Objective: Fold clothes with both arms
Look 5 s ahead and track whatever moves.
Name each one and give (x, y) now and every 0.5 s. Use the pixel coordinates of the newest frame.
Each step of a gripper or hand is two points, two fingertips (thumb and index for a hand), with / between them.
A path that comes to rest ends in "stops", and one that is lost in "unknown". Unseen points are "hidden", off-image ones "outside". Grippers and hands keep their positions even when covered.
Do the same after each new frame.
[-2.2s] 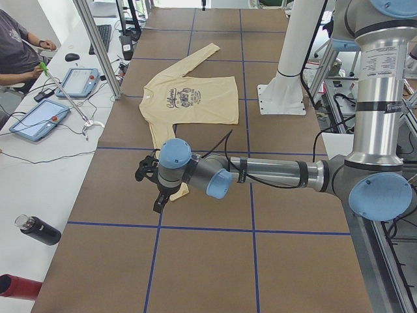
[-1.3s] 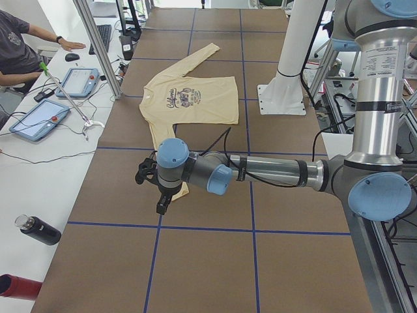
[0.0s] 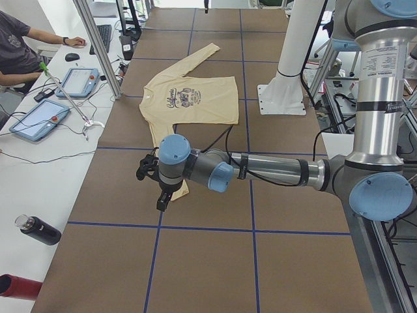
hand on the right: (78, 46)/(85, 45) (78, 46)/(85, 45) (77, 46)/(84, 45) (77, 46)/(83, 46) (76, 46)/(82, 45) (74, 46)/(81, 45) (74, 45)/(80, 44) (73, 45)/(80, 44) (72, 44)/(79, 44) (65, 48)/(71, 48) (56, 55)/(61, 55)
robot's right gripper: (206, 14)/(207, 10) (204, 27)/(205, 23) (207, 42)/(209, 38) (213, 46)/(214, 42) (213, 47)/(214, 44) (212, 44)/(212, 43) (212, 42)/(212, 42) (210, 42)/(210, 40) (210, 43)/(211, 40) (211, 44)/(212, 41) (212, 44)/(212, 44)

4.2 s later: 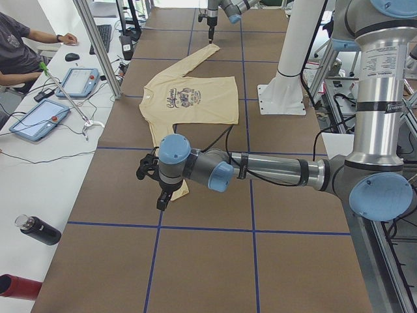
hand on the right: (71, 44)/(78, 44) (62, 51)/(68, 51) (53, 57)/(58, 57) (46, 63)/(50, 63) stops
robot's left gripper: (164, 206)/(174, 186) (164, 206)/(174, 185) (164, 206)/(174, 185) (165, 201)/(175, 181) (165, 200)/(175, 180) (165, 199)/(176, 179) (166, 198)/(176, 177) (166, 197)/(176, 177) (172, 190)/(182, 171) (172, 199)/(181, 181) (164, 199)/(171, 185)
robot's right gripper: (210, 44)/(211, 41) (211, 45)/(212, 42) (212, 44)/(212, 44) (200, 40)/(200, 40) (180, 49)/(180, 49) (165, 71)/(165, 71) (160, 89)/(160, 89) (160, 100)/(160, 99) (155, 101)/(159, 97) (155, 92)/(163, 87) (170, 66)/(177, 63)

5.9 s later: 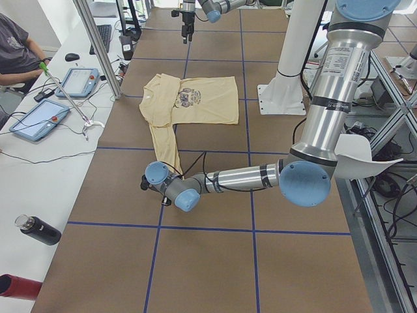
robot's left gripper: (172, 200)/(176, 190) (172, 199)/(175, 189) (169, 201)/(173, 192) (168, 203)/(172, 194) (169, 204)/(172, 194) (169, 203)/(172, 195) (171, 203)/(173, 197) (173, 199)/(173, 199) (178, 191)/(178, 191) (175, 169)/(175, 169) (166, 127)/(166, 127)

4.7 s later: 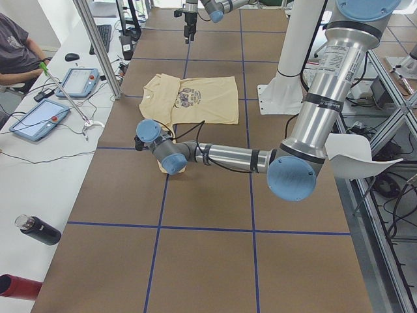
robot's left gripper: (171, 150)/(171, 150) (166, 108)/(166, 108) (171, 73)/(171, 73) (174, 58)/(174, 58) (172, 59)/(172, 58) (178, 66)/(175, 53) (186, 87)/(184, 72) (183, 93)/(182, 78) stops
robot's right gripper: (187, 44)/(192, 42) (188, 36)/(193, 34) (190, 30)/(194, 27) (190, 27)/(194, 24) (190, 27)/(194, 24) (192, 32)/(197, 29) (207, 54)/(213, 51) (225, 72)/(231, 69) (227, 77)/(233, 73) stops

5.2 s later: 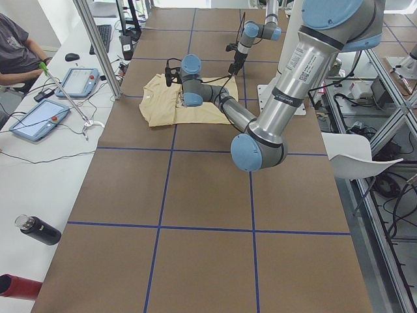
robot's left gripper: (184, 94)/(182, 78) (184, 94)/(182, 79) (184, 94)/(182, 78) (184, 94)/(182, 78) (185, 98)/(182, 82) (201, 114)/(197, 100) (226, 119)/(221, 107) (240, 124)/(235, 115) (239, 124)/(235, 117) stops
robot's right gripper: (229, 78)/(235, 75) (229, 78)/(234, 76) (231, 79)/(234, 77) (232, 77)/(232, 77) (233, 74)/(233, 74) (236, 72)/(236, 72) (239, 72)/(239, 72) stops

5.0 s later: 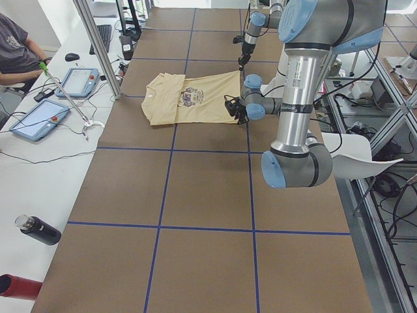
robot's left gripper: (238, 124)/(235, 119) (237, 121)/(237, 120) (243, 111)/(243, 111) (249, 104)/(249, 104) (233, 93)/(233, 93) (196, 101)/(196, 101) (174, 103)/(174, 103) (162, 114)/(162, 114) (158, 118)/(158, 118) (158, 119)/(158, 118) (158, 119)/(157, 113)
robot's right gripper: (240, 71)/(240, 71) (240, 71)/(240, 71) (247, 68)/(247, 68) (253, 62)/(253, 62) (236, 59)/(236, 59) (205, 54)/(205, 54) (186, 58)/(186, 58) (175, 67)/(175, 67) (173, 69)/(173, 69) (172, 69)/(172, 69) (169, 71)/(173, 67)

